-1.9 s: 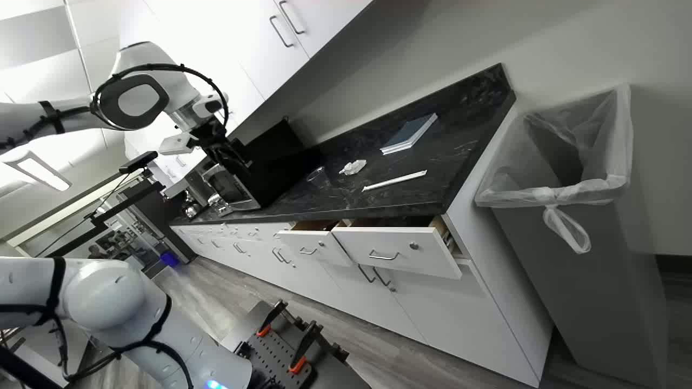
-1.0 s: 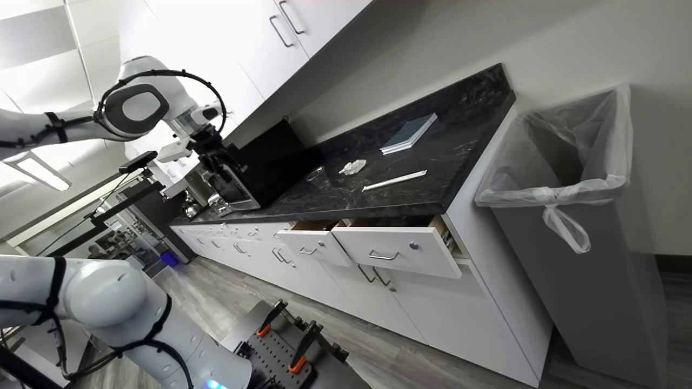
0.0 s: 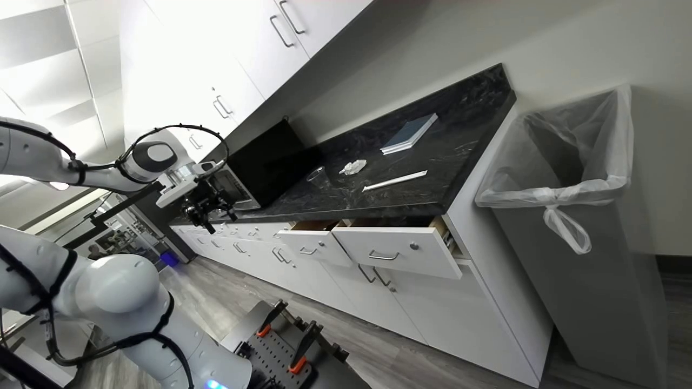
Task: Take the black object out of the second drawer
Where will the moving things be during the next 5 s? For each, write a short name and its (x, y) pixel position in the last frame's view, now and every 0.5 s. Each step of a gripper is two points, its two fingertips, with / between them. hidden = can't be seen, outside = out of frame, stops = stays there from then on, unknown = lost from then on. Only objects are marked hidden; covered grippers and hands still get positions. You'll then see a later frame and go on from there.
gripper: (236, 220)/(215, 232) (250, 221)/(236, 238) (259, 220)/(252, 238) (259, 224)/(252, 242) (251, 228)/(251, 249) (275, 248)/(274, 267) (280, 254)/(279, 273) (282, 249)/(285, 268) (292, 246)/(297, 264) (301, 243)/(306, 260) (303, 248)/(305, 254)

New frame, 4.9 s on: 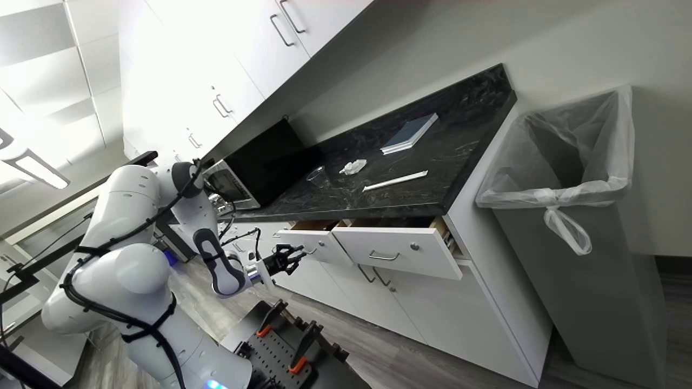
white-fronted wooden drawer: (315, 243) (313, 244) (310, 247) (305, 252) (299, 258) (295, 262) stops
small black object: hidden hidden (322, 239) (316, 245) (306, 255) (299, 263) stops
gripper: (303, 247)/(305, 255) (301, 252)/(302, 254) (296, 259)/(297, 261) (286, 269)/(287, 271) (275, 281)/(276, 284) (267, 290)/(268, 292) (255, 292)/(259, 303) (229, 276)/(232, 295) (231, 251)/(230, 270) (233, 246)/(231, 265) (249, 225)/(250, 239)

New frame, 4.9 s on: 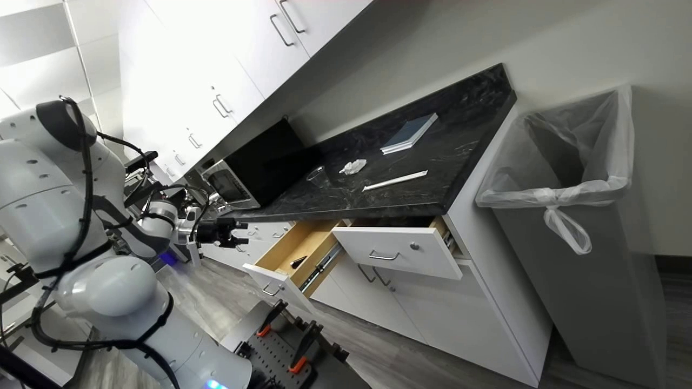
gripper: (247, 228)/(248, 242) (259, 226)/(260, 234) (261, 229)/(259, 235) (263, 227)/(256, 239) (265, 226)/(257, 238) (270, 224)/(258, 240) (271, 225)/(258, 240) (270, 230)/(254, 246) (269, 232)/(251, 249) (269, 233)/(251, 250) (275, 232)/(259, 249)

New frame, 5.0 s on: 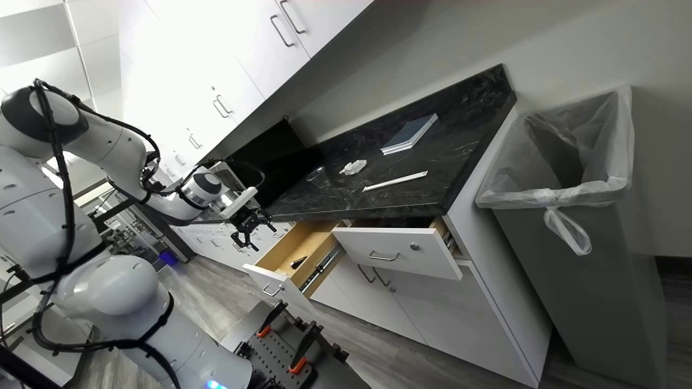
gripper: (275, 232)/(259, 249) (286, 230)/(275, 248) (283, 231)/(277, 249) (288, 247)/(282, 265) (294, 248)/(287, 263) (293, 246)/(286, 260) (289, 251)/(283, 264) (293, 252)/(287, 266) (295, 257)/(289, 270) (296, 263)/(294, 269) (294, 263)/(292, 268)

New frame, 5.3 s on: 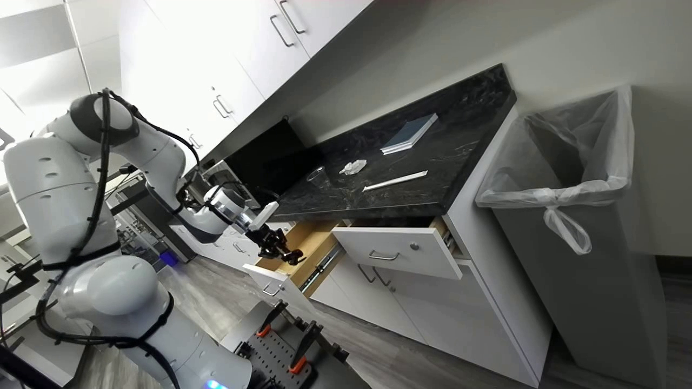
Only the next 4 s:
small black object: (293, 257) (291, 247) (299, 231) (314, 201) (325, 186) (326, 184) (332, 180) (337, 189) (338, 191)
gripper: (290, 255)/(287, 260) (289, 243)/(286, 248) (297, 233)/(293, 239) (313, 193)/(310, 199) (326, 173)/(322, 180) (327, 171)/(323, 177) (333, 168)/(329, 173) (340, 175)/(335, 179) (342, 166)/(330, 177)

